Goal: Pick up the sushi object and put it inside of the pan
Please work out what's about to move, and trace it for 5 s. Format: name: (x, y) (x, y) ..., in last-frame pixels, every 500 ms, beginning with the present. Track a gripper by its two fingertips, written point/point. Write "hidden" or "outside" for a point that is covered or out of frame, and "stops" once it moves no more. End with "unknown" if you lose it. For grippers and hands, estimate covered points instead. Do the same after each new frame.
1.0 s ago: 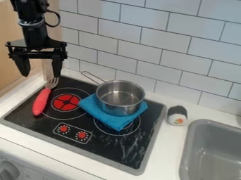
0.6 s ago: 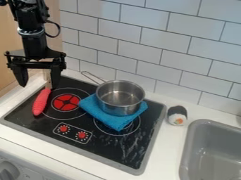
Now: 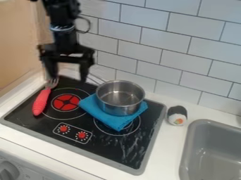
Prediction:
sushi roll: (177, 115) (177, 115) (177, 115) (177, 115) (177, 115) (178, 115) (178, 115) (179, 97) (154, 80) (137, 84) (120, 88)
black robot gripper: (53, 79)/(83, 83) (95, 77)/(123, 83) (130, 86)/(157, 95) (153, 100)/(180, 111) (165, 112)/(189, 123) (168, 117)/(187, 125) (168, 117)/(186, 125) (170, 99)/(188, 107) (144, 83)/(163, 91) (127, 87)/(147, 94) (111, 91)/(130, 97)

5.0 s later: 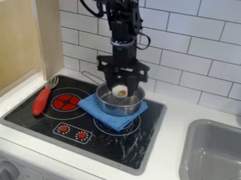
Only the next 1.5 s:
sushi roll: (120, 88) (120, 92) (119, 96) (118, 100)
black robot gripper: (111, 91)/(130, 97) (108, 86)/(130, 92) (104, 82)/(130, 88) (101, 78)/(130, 84)

